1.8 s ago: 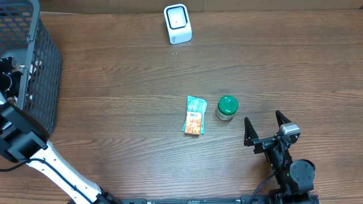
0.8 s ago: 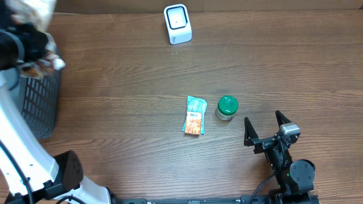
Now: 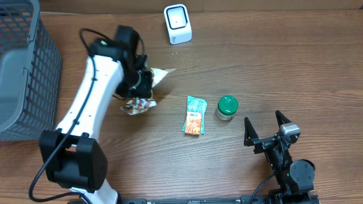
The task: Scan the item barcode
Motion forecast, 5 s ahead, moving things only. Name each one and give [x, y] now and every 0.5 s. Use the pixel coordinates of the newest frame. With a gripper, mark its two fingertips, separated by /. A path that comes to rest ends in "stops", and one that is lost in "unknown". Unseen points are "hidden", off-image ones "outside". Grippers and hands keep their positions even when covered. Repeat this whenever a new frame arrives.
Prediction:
beige and brown snack pouch: [146, 91] [150, 100] [154, 110] [152, 114] [150, 116] [148, 117] [147, 118] [149, 118] stops
robot's left gripper: [145, 95]/[146, 95] [151, 116]/[152, 116] [145, 121]/[152, 119] [139, 126]/[156, 121] [133, 129]/[159, 124] [130, 118]/[158, 114] [118, 118]/[137, 108] [131, 127]/[142, 120] [138, 125]/[139, 125] [133, 121]/[134, 120] [129, 131]/[140, 125]

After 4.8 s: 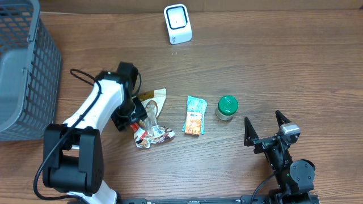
beige and brown snack pouch: [151, 118] [151, 120] [151, 121] [152, 121] [153, 122] [150, 123] [147, 124] stops
red stick packet: [133, 124] [133, 125] [135, 125] [146, 125] stops
robot's left gripper: [127, 128]/[140, 121] [134, 131]/[134, 131] [129, 126]/[129, 126] [148, 128]/[148, 128] [152, 131]/[152, 131] [145, 136]/[152, 135] [133, 113]/[143, 110] [92, 116]/[118, 102] [93, 109]/[118, 95] stops

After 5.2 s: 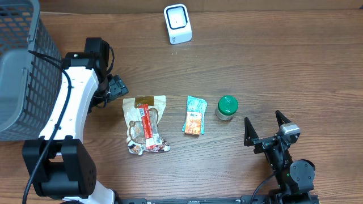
robot's right gripper: [247, 119]/[276, 111] [247, 119]/[276, 111] [247, 119]/[276, 111] [247, 119]/[276, 111] [247, 119]/[276, 111] [247, 119]/[276, 111] [247, 119]/[276, 111] [249, 117]/[279, 110] [240, 123]/[269, 109] [253, 133]/[285, 115] [271, 112]/[308, 102]

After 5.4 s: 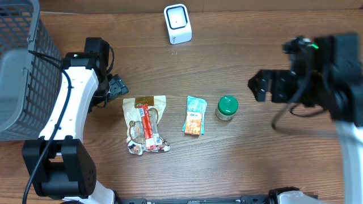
robot's right gripper: [249, 85]/[281, 84] [234, 86]/[262, 93] [222, 97]/[250, 101] [218, 101]/[245, 104] [215, 104]/[241, 106] [215, 105]/[240, 106] [220, 109]/[243, 110] [221, 110]/[247, 110] [222, 109]/[245, 108] [222, 109]/[242, 108] [223, 111]/[241, 111]

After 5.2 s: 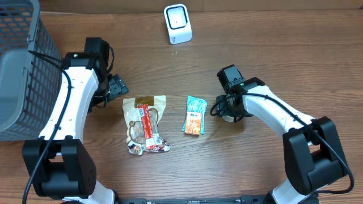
jar with green lid: [230, 109] [231, 110] [231, 85] hidden hidden [186, 5] [183, 4] [181, 6] [184, 5] hidden hidden
robot's right gripper: [222, 111]/[241, 111] [224, 112]/[240, 112] [222, 87]/[241, 86] [215, 55]/[235, 54] [194, 33]/[211, 32] [181, 13]/[198, 13] outside [172, 3]/[187, 2] [175, 0]/[189, 0] [174, 4]/[188, 5] outside

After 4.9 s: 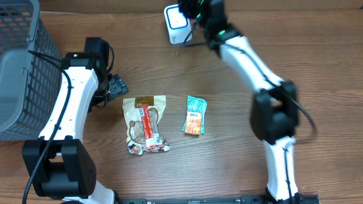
jar with green lid: hidden [283, 43] [286, 84] [278, 97] stops
robot's right gripper: outside [274, 37]/[292, 47] [279, 79]/[294, 89] [269, 91]/[288, 104] [269, 90]/[292, 105] [255, 68]/[275, 80] [197, 115]/[211, 115] [186, 123]/[199, 121] [185, 116]/[199, 116] [194, 122]/[204, 122] [189, 124]/[199, 124]

